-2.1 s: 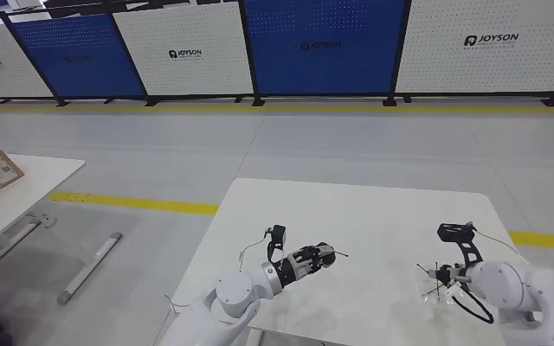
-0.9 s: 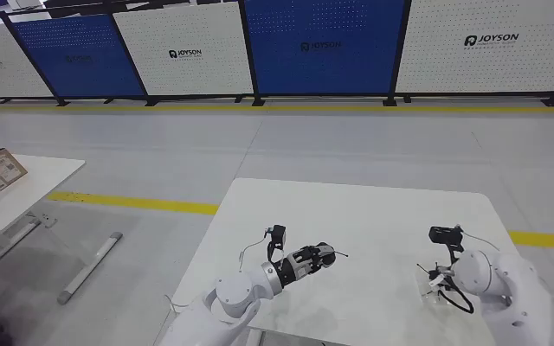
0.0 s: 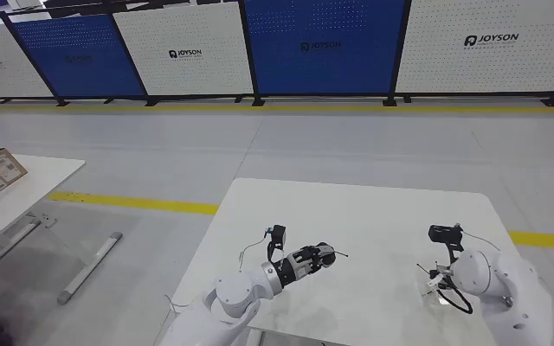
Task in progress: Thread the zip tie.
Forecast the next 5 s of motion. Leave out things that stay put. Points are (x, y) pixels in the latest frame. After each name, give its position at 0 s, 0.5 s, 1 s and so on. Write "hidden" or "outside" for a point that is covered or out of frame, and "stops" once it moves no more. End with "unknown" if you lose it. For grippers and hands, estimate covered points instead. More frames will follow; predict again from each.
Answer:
black zip tie: (437, 281) (443, 272) (436, 268) (435, 259) (435, 252) (435, 252) (438, 253) (456, 260) (452, 264) (445, 267) (439, 272)
robot's right gripper: (439, 278) (444, 270) (438, 267) (435, 257) (437, 250) (437, 251) (438, 251) (459, 260) (458, 263) (446, 265) (439, 269)

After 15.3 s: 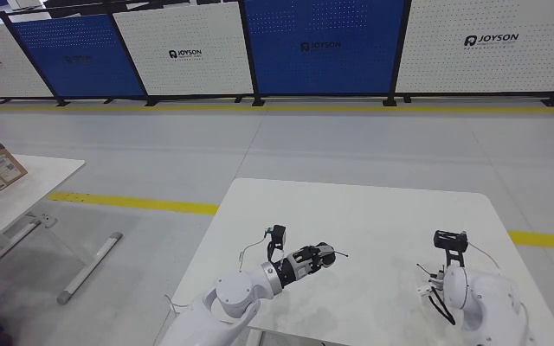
black zip tie: (439, 282) (438, 281) (439, 278) (443, 273) (445, 270) (449, 256) (445, 247) (442, 246) (440, 244) (438, 240) (432, 244)
robot's right gripper: (444, 281) (443, 279) (443, 279) (446, 271) (448, 267) (454, 254) (450, 245) (445, 245) (445, 245) (443, 240) (437, 244)

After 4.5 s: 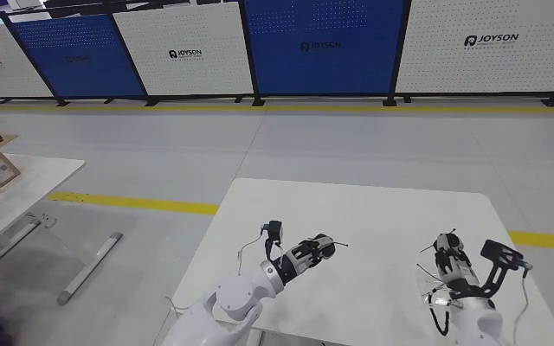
black zip tie: (438, 240) (432, 244) (419, 248) (406, 252) (395, 248) (385, 241) (379, 240) stops
robot's right gripper: (443, 240) (437, 244) (416, 248) (405, 254) (401, 246) (394, 244) (381, 240) (381, 240) (379, 240) (377, 240) (382, 240)

